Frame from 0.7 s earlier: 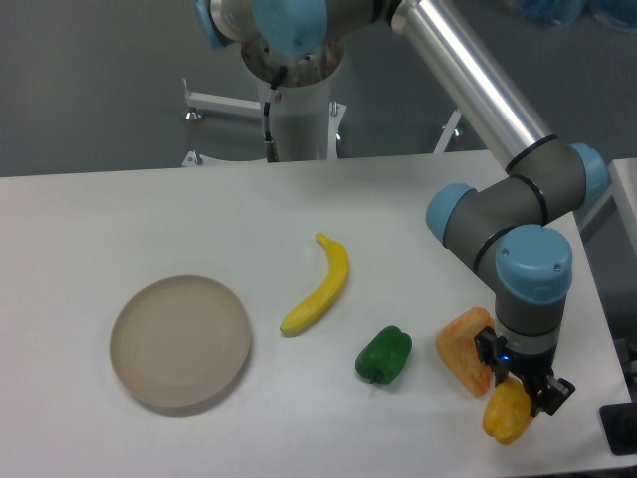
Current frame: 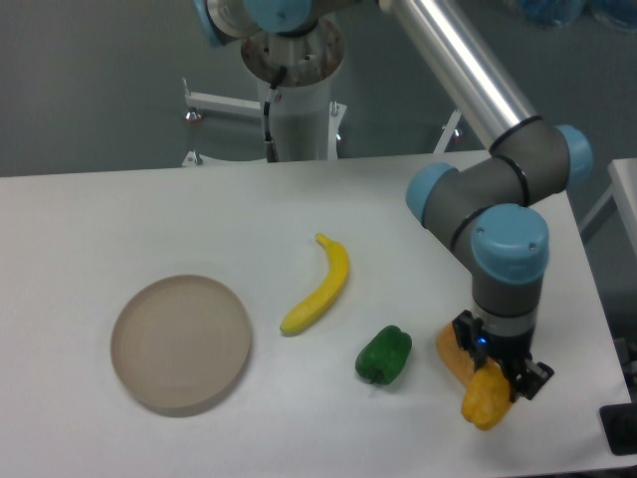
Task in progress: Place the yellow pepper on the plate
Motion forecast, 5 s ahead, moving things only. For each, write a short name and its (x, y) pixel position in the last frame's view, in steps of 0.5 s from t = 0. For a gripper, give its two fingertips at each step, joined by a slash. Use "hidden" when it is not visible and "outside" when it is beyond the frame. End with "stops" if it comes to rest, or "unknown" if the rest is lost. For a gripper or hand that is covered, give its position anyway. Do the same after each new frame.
yellow pepper: (488, 396) (436, 331) (360, 313) (262, 321) (215, 323) (182, 323) (182, 323) (183, 324) stops
gripper: (520, 401)/(492, 379) (460, 333)/(431, 315) (382, 298)/(350, 286) (282, 312)/(251, 303) (214, 309)/(186, 297) (201, 315)/(173, 306) (201, 315)/(174, 306) (203, 316)/(174, 306) (204, 316)/(174, 306) (216, 317)/(167, 300) (247, 313)/(195, 298)

